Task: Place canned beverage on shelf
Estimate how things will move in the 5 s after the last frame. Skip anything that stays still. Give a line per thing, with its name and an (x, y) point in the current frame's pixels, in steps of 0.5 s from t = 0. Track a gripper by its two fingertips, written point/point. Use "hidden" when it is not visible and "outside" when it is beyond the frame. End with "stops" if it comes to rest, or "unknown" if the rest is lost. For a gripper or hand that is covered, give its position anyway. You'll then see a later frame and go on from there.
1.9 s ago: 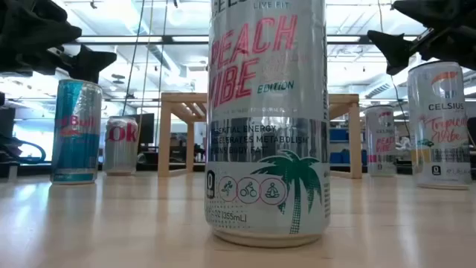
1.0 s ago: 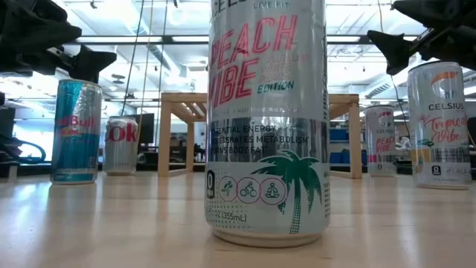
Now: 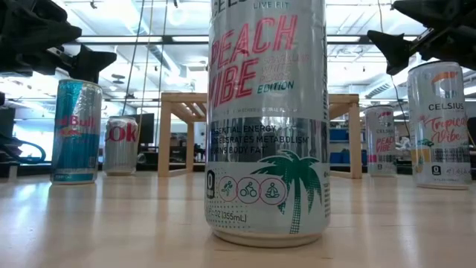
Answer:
robot's left gripper: (112, 57)/(79, 34) (113, 55)/(79, 32) (113, 55)/(79, 30) (113, 58)/(79, 34) (120, 83)/(94, 64) (122, 55)/(98, 33) (123, 67)/(102, 45) (109, 79)/(95, 54) (96, 100)/(83, 80) (87, 114)/(74, 99) (88, 118)/(79, 107)
robot's right gripper: (393, 7)/(368, 35) (393, 7)/(368, 35) (393, 7)/(368, 35) (393, 7)/(368, 35) (393, 7)/(368, 35) (393, 7)/(368, 35) (392, 5)/(368, 33) (390, 6)/(367, 34) (383, 12)/(365, 39) (381, 14)/(364, 41) (378, 23)/(362, 49)

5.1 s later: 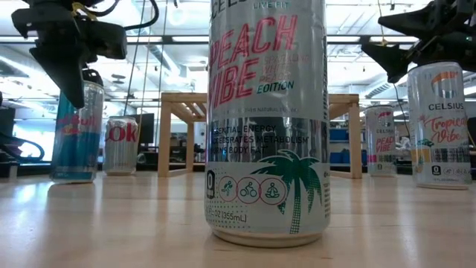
blue Red Bull can: (77, 132) (145, 67) (178, 42) (195, 54) (200, 70) (202, 74) (201, 76) (201, 79) stops
robot's left gripper: (89, 115)/(80, 104) (149, 58)/(146, 43) (178, 35)/(180, 25) (196, 46)/(199, 39) (200, 64)/(202, 59) (201, 69)/(204, 63) (200, 73)/(203, 67) (199, 74)/(202, 67) (200, 73)/(203, 66) (204, 72)/(207, 66) (204, 67)/(206, 61)
robot's right gripper: (378, 23)/(362, 49) (374, 30)/(360, 55) (374, 30)/(360, 56) (373, 31)/(360, 56) (371, 44)/(359, 69) (371, 45)/(359, 69) (371, 38)/(359, 62) (371, 38)/(359, 62) (371, 37)/(360, 61) (371, 38)/(359, 61) (372, 30)/(360, 54)

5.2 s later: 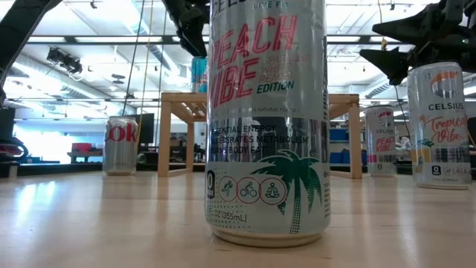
robot's left gripper: (203, 61)/(205, 55) (212, 33)/(214, 26) (219, 6)/outside (218, 0)/outside outside stops
robot's right gripper: (372, 30)/(360, 54) (374, 11)/(367, 34) (379, 7)/(377, 27) (383, 28)/(379, 41) (387, 61)/(391, 66) (385, 70)/(380, 80) (379, 90)/(379, 94) (372, 99)/(376, 104) (375, 105)/(379, 111) (376, 102)/(381, 106) (377, 100)/(383, 107)

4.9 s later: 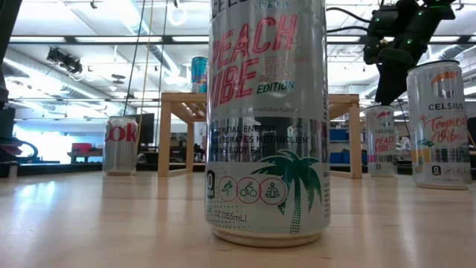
Celsius Peach Vibe can: (381, 141) (381, 141) (382, 141) (380, 141) (384, 113) (374, 83) (347, 72) hidden hidden hidden hidden
robot's left gripper: outside outside outside outside (215, 8)/outside (213, 10)/outside stops
robot's right gripper: (377, 100)/(382, 107) (377, 107)/(384, 114) (378, 114)/(385, 118) (377, 112)/(384, 117) (378, 87)/(386, 92) (370, 58)/(379, 63) (345, 48)/(353, 54) (311, 43)/(318, 50) (285, 44)/(291, 51) (263, 36)/(268, 44) (252, 39)/(257, 48)

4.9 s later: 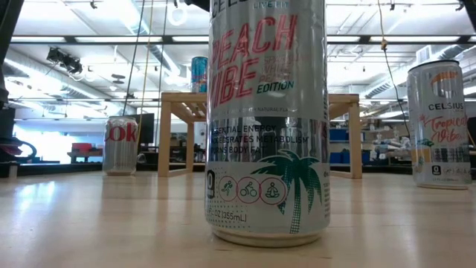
robot's right gripper: (253, 38)/(259, 47) (249, 45)/(255, 54) (252, 48)/(257, 56) (250, 49)/(256, 58) (247, 47)/(254, 56) (244, 48)/(250, 58) (243, 48)/(250, 57) (242, 46)/(248, 56) (241, 44)/(248, 54) (240, 42)/(247, 52) (245, 31)/(251, 41)

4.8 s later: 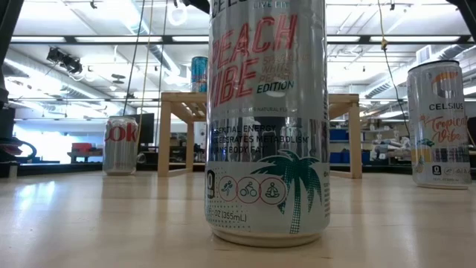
robot's right gripper: (241, 30)/(248, 40) (260, 38)/(264, 49) (256, 45)/(261, 55) (248, 48)/(254, 57) (242, 51)/(248, 60) (236, 53)/(241, 61) stops

